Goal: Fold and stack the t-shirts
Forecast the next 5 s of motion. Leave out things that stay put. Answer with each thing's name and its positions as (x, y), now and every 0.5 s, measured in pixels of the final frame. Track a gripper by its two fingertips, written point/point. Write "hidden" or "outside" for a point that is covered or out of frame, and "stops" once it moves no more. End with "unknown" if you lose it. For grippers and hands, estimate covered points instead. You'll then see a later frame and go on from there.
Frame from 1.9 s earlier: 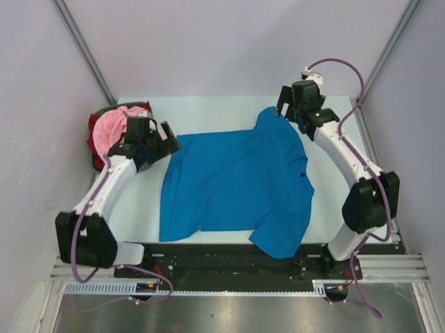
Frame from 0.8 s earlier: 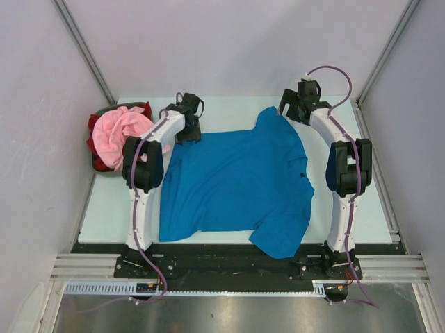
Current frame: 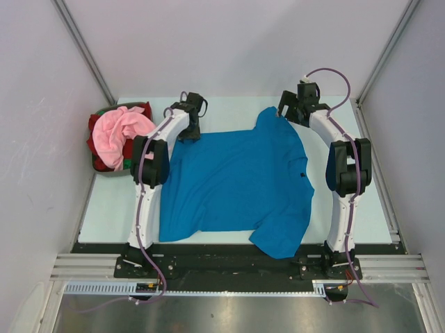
blue t-shirt: (241, 182) (241, 182) (241, 182) (241, 182) (241, 182) (241, 182) (241, 182) (242, 179) (242, 175) (243, 171) (243, 171)
robot's left gripper: (184, 142)/(193, 142) (188, 142)/(188, 142) (183, 142)/(183, 142) (171, 139)/(171, 139) (171, 138)/(171, 138) (169, 139)/(169, 139) (169, 139)/(169, 139) (172, 126)/(172, 126) (172, 117)/(172, 117) (166, 117)/(166, 117) (155, 119)/(172, 109)
robot's right gripper: (277, 115)/(296, 121) (276, 117)/(294, 123) (274, 117)/(292, 123) (271, 114)/(288, 120) (269, 109)/(286, 114) (274, 115)/(278, 116) (279, 116)/(279, 116) (300, 116)/(300, 116) (303, 115)/(303, 115) (297, 108)/(297, 108) (289, 102)/(307, 108)

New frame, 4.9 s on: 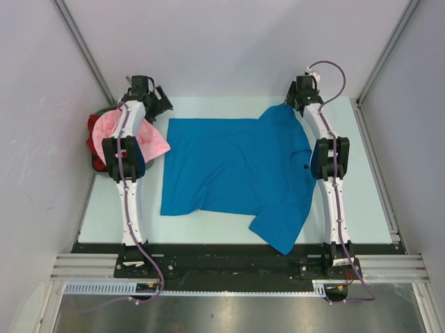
robot's left gripper: (155, 120)/(171, 110) (160, 130)/(178, 119) (182, 159)/(204, 154) (172, 197)/(195, 192) (170, 210)/(192, 203) (161, 222)/(180, 209) (161, 212)/(174, 203) (167, 208)/(167, 208) (160, 204)/(160, 204) (157, 204)/(157, 204) (156, 200)/(156, 200)
robot's right gripper: (290, 102)/(304, 107) (292, 105)/(313, 112) (267, 149)/(291, 151) (269, 202)/(292, 203) (271, 219)/(294, 225) (272, 229)/(296, 236) (271, 232)/(294, 238) (278, 237)/(302, 243) (281, 244)/(296, 248) (285, 245)/(286, 246) (285, 237)/(285, 237)

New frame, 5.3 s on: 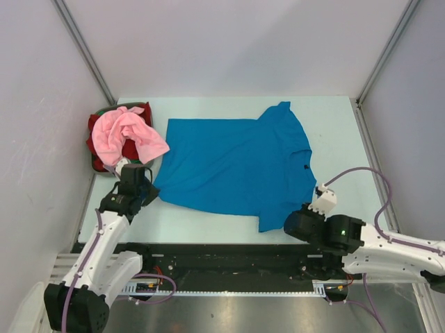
blue t-shirt: (241, 166) (239, 158) (239, 160) (239, 161) (240, 158) (241, 156) stops
robot's left gripper: (155, 191)/(155, 191) (151, 185)/(151, 185) (153, 193)/(153, 193) (156, 195)/(156, 195) (158, 182)/(158, 182) (162, 178)/(162, 178) (162, 173)/(162, 173) (154, 181)/(169, 166) (151, 185)/(166, 168) (152, 190)/(168, 173) (153, 191)/(169, 175)
robot's right gripper: (292, 219)/(292, 219) (318, 199)/(318, 199) (322, 195)/(322, 195) (318, 188)/(318, 188) (312, 175)/(312, 175) (304, 160)/(304, 160) (296, 151)/(296, 151) (291, 144)/(291, 144) (283, 131)/(302, 142) (279, 147)/(299, 159) (275, 162)/(287, 171)

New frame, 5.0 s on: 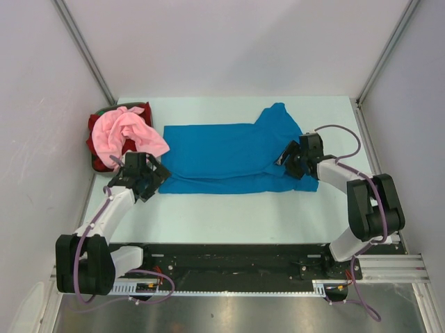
robot's left gripper: (153, 191)/(169, 175) (153, 191)/(169, 175) (153, 192)/(169, 176) (153, 193)/(169, 177) (160, 191)/(176, 176) (182, 182)/(199, 170) (181, 182)/(198, 170) (177, 186)/(195, 174) stops
robot's right gripper: (274, 163)/(285, 171) (277, 168)/(277, 169) (262, 156)/(263, 157) (251, 144)/(270, 151) (268, 146)/(288, 154) (267, 153)/(286, 163) (268, 152)/(285, 163) (267, 153)/(283, 165) (270, 147)/(284, 159) (268, 135)/(280, 147) (263, 117)/(274, 129)

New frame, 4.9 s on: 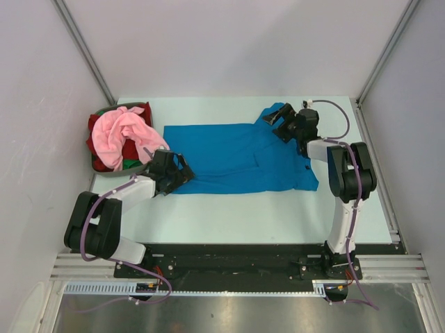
blue t-shirt: (241, 154) (241, 154) (241, 154) (241, 154) (241, 154) (237, 157) (236, 159) (235, 161) (239, 171) (240, 180) (239, 185)
robot's left gripper: (176, 187)/(194, 175) (171, 194)/(189, 182) (177, 204)/(190, 190) (185, 193)/(190, 187) (187, 190)/(187, 190) (182, 196)/(182, 196) (180, 199)/(180, 199) (179, 202)/(179, 202) (176, 208)/(176, 208) (175, 219)/(175, 219) (167, 230)/(178, 215)
robot's right gripper: (263, 118)/(273, 130) (273, 126)/(290, 135) (277, 165)/(295, 174) (278, 175)/(297, 183) (279, 176)/(298, 185) (288, 191)/(303, 204) (296, 187)/(305, 198) (305, 188)/(305, 188) (315, 203)/(315, 203) (319, 217)/(319, 217) (315, 210)/(329, 231)

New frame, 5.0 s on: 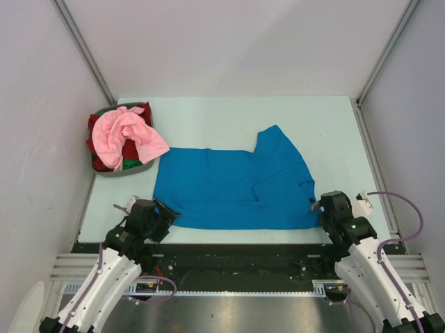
robot's left gripper: (167, 231)/(178, 214) (167, 214)/(181, 197) (150, 203)/(165, 185) (137, 188)/(153, 170) (137, 193)/(153, 175) (139, 194)/(154, 177) (140, 195)/(155, 178) (140, 195)/(155, 178) (142, 196)/(157, 179) (142, 194)/(157, 178) (150, 187)/(165, 172)
robot's right gripper: (315, 208)/(329, 229) (289, 181)/(308, 195) (218, 188)/(237, 179) (203, 223)/(213, 200) (201, 235)/(204, 212) (199, 233)/(201, 216) (199, 228)/(199, 227) (199, 235)/(199, 235) (200, 248)/(200, 239) (214, 206)/(229, 186) (286, 149)/(309, 153)

